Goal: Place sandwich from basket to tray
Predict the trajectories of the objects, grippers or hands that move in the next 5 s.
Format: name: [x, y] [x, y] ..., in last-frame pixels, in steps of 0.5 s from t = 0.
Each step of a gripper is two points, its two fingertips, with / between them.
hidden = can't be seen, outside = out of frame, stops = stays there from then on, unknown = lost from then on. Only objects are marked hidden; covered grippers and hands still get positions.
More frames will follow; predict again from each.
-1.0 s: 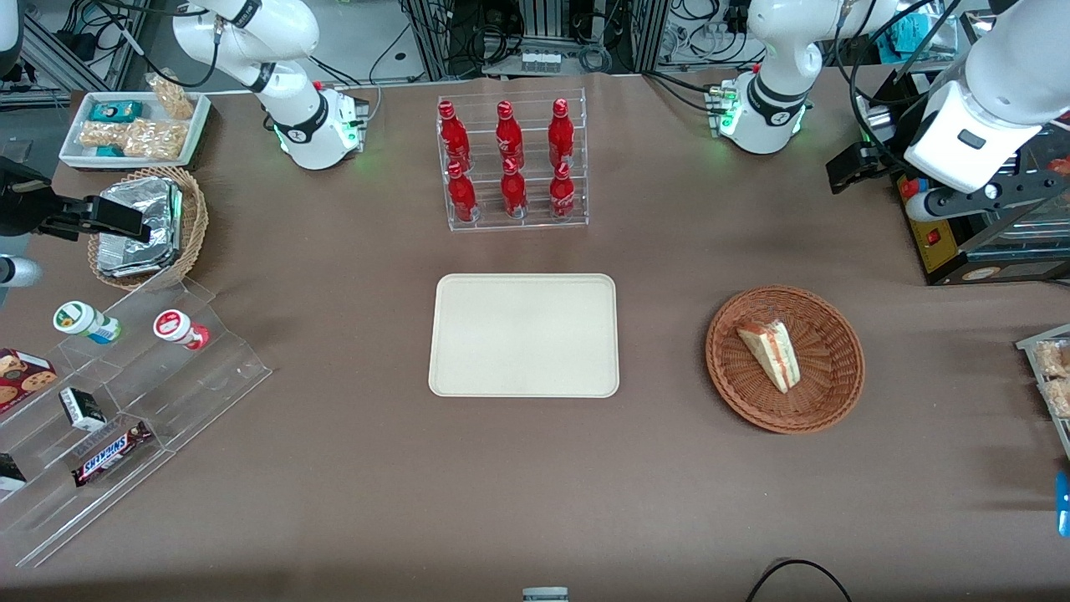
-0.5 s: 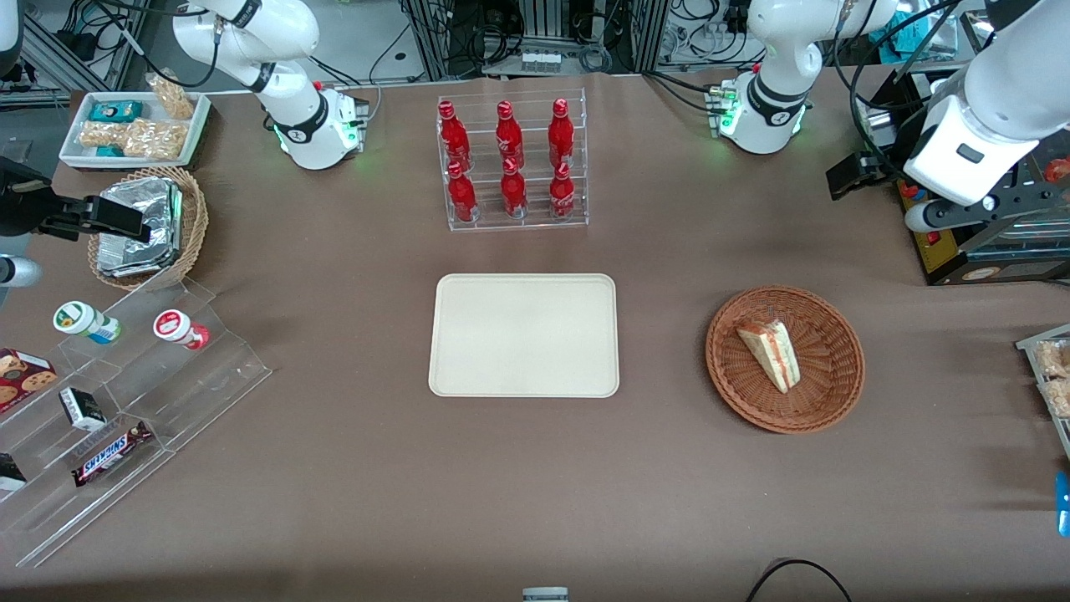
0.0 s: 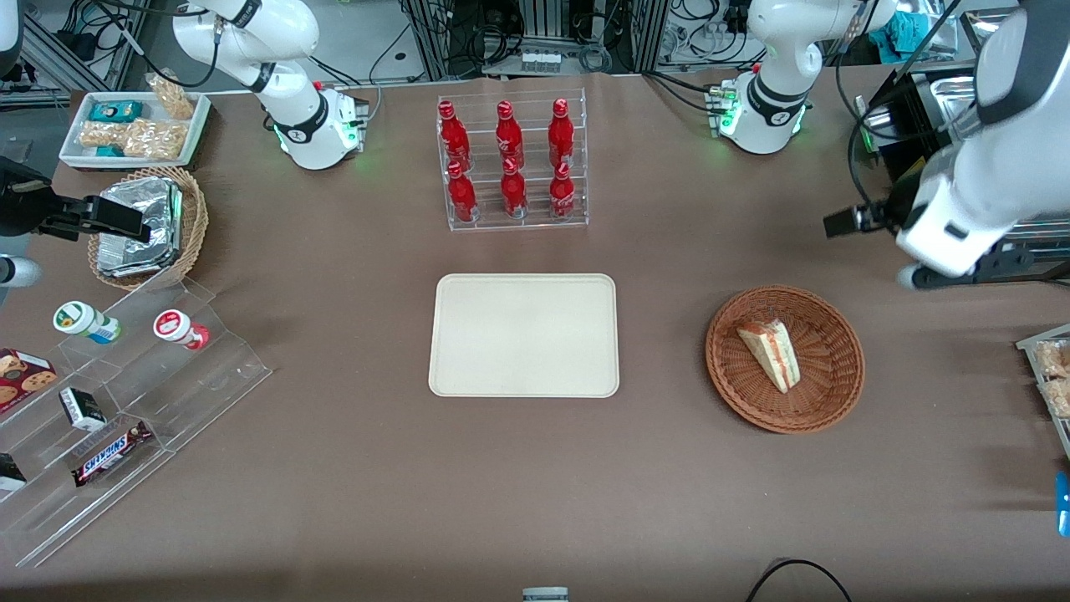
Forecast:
triangular sandwich: [771, 355] [771, 355] [771, 355] [771, 355] [771, 355] [771, 355] [760, 359] [733, 369] [607, 350] [555, 348] [537, 352]
gripper: [831, 232]/[894, 218] [826, 293]/[879, 276] [792, 333]/[834, 310] [774, 355]/[809, 328] [760, 345]/[794, 319] [754, 342]/[785, 318] [762, 341]/[772, 332] [727, 348]/[734, 343] [597, 314]/[605, 313] [539, 320]/[548, 318] [522, 327]/[539, 325]

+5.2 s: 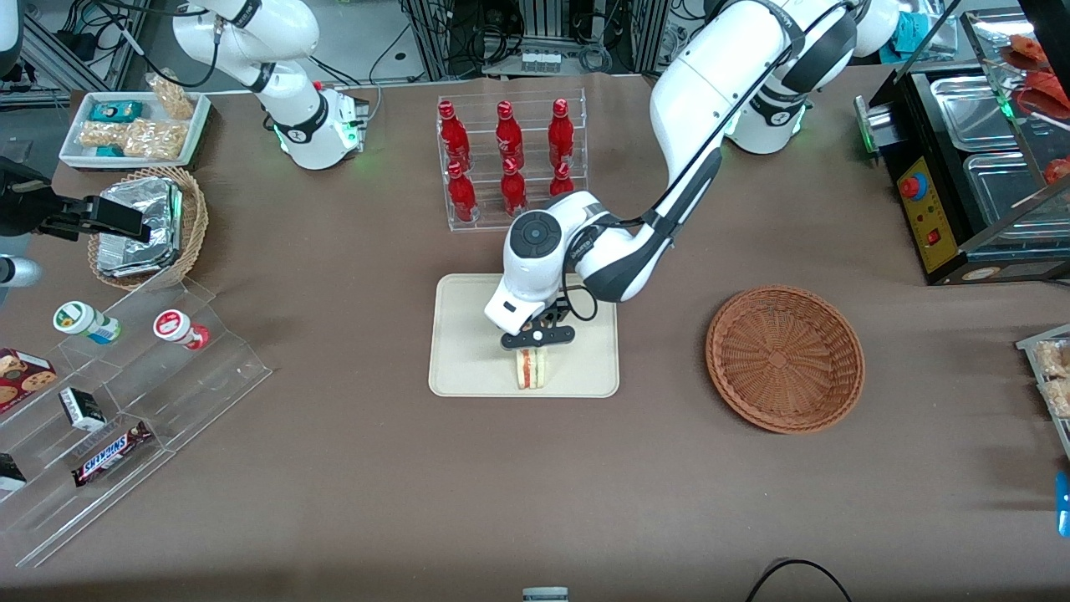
gripper: [515, 330]/[543, 326] [531, 349]/[578, 339] [618, 325]/[673, 313] [766, 289]/[828, 283] [827, 260]/[893, 257] [832, 244]/[902, 241] [842, 212]/[913, 208] [835, 219]/[906, 215] [839, 216]/[910, 212] stops

